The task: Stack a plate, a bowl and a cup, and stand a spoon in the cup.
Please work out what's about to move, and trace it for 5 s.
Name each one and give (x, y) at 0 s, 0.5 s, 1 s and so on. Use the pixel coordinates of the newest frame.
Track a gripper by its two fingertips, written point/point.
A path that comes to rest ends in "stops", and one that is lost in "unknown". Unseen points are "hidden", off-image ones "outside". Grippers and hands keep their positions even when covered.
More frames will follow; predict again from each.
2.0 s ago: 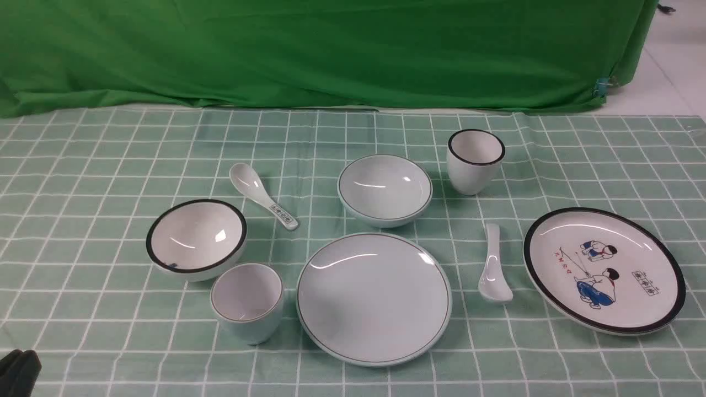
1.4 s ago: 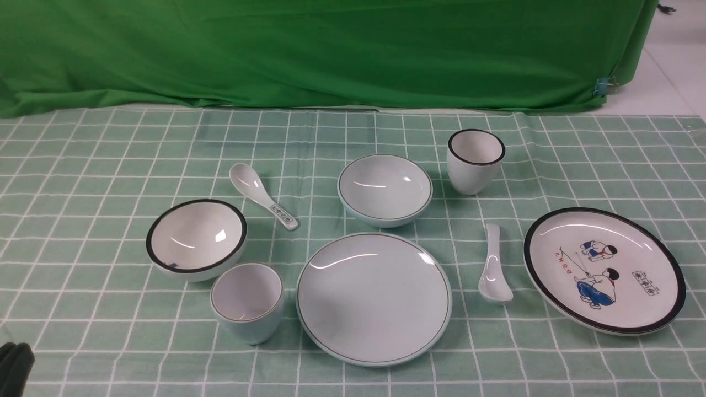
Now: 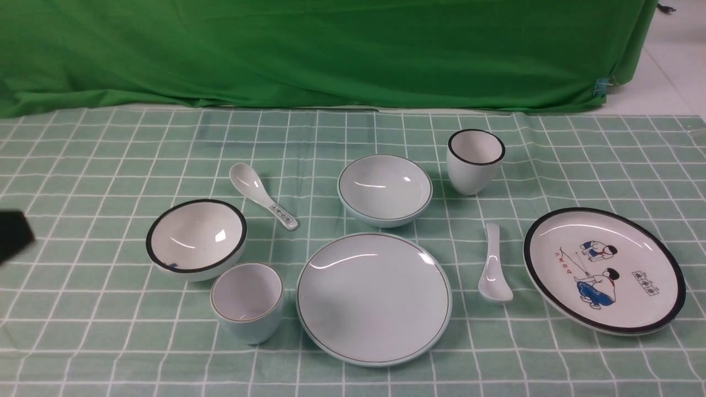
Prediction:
pale blue bowl: (385, 191) (385, 191) (385, 191) (385, 191) (379, 179) (373, 228) (372, 267) (376, 281) stops
pale blue cup: (247, 303) (247, 303) (247, 303) (247, 303) (247, 303) (247, 303) (247, 303) (247, 303) (247, 303) (269, 293) (323, 269)
robot's left gripper: (33, 245)/(35, 245) (214, 168)/(214, 168) (330, 143)/(334, 144) (324, 185)/(359, 188) (340, 167)/(342, 167) (328, 230)/(329, 231) (333, 254)/(335, 254) (329, 263)/(345, 265) (191, 244)/(199, 246) (194, 269)/(231, 276) (214, 292)/(218, 293)
robot's right gripper: outside outside outside (701, 224)/(704, 223) stops

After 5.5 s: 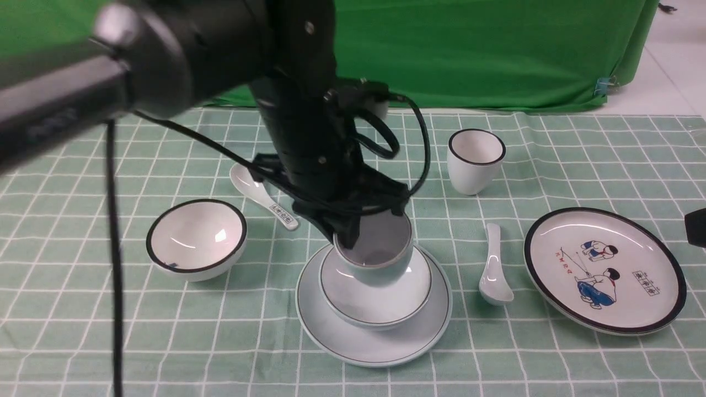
pale blue cup: (374, 246) (385, 260) (381, 272) stops
plain white spoon: (494, 268) (494, 268) (494, 268) (494, 268) (494, 268) (498, 269) (504, 271) (461, 203) (398, 170) (370, 211) (368, 231)
robot's left gripper: (340, 234)/(343, 235) (359, 253)/(362, 254) (353, 266)/(356, 267) (348, 260)/(363, 264) (357, 142)/(361, 143) (230, 239)/(230, 239) (167, 238)/(168, 239) (156, 227)/(157, 228) (164, 212)/(165, 213) (166, 207)/(167, 207) (165, 206)/(166, 206)
robot's right gripper: (695, 224)/outside (695, 225)/outside (695, 233)/outside (694, 239)/outside (581, 181)/(602, 177) (481, 228)/(513, 221) (474, 250)/(500, 245) (459, 159)/(472, 157) (377, 142)/(391, 137) (356, 174)/(369, 168) (353, 213)/(366, 206)

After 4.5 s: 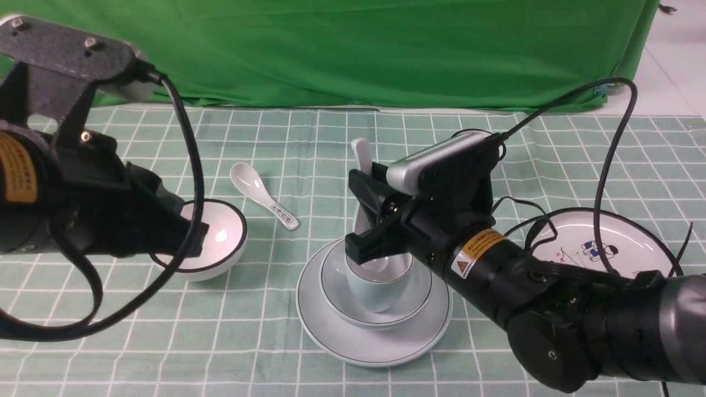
plain white spoon: (368, 213) (368, 233) (364, 240) stops
robot's left gripper: (166, 206)/(166, 207) (165, 206)/(166, 206) (164, 205)/(166, 205) (165, 204)/(166, 204) (163, 203)/(164, 203) (96, 312)/(97, 313) (86, 341)/(87, 341) (62, 312)/(63, 313) (14, 351)/(15, 351) (21, 361)/(22, 361) (20, 361)/(22, 361)
robot's right gripper: (354, 178)/(368, 172) (354, 213)/(367, 206) (353, 225)/(375, 212) (458, 221)/(466, 215) outside outside stops

